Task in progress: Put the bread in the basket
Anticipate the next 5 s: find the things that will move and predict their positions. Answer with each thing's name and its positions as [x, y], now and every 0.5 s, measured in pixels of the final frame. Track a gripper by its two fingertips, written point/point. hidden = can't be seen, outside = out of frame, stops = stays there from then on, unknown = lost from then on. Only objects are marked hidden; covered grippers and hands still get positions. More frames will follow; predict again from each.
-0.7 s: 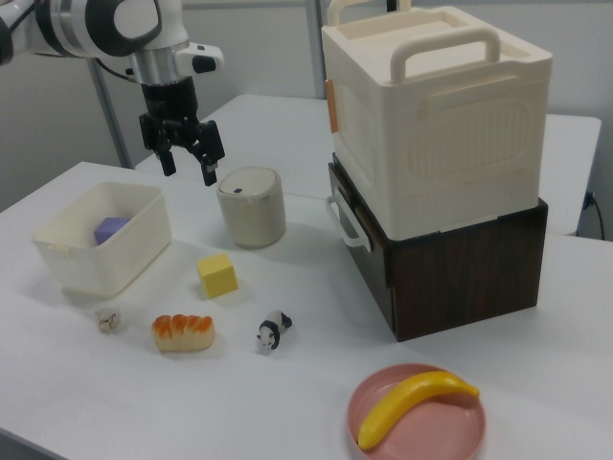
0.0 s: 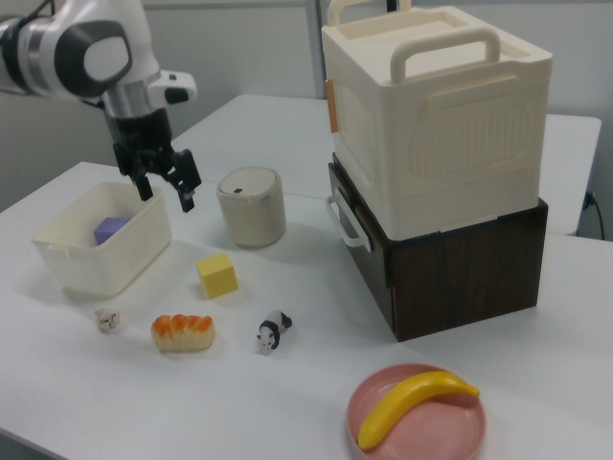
bread loaf: [183, 333] [183, 333] [183, 333] [185, 331] [187, 324] [179, 263] [168, 206] [137, 208] [106, 210] [87, 211] hidden
gripper: [189, 210]/[151, 200] [179, 274]/[157, 252] [180, 311]/[180, 276] [181, 349]/[181, 316] [195, 336]/[193, 325] [194, 273]/[193, 268] [176, 206]/[174, 201] [108, 186]/[105, 182] [87, 214]/[83, 210] [99, 210]/[76, 191] [108, 206]/[80, 191]

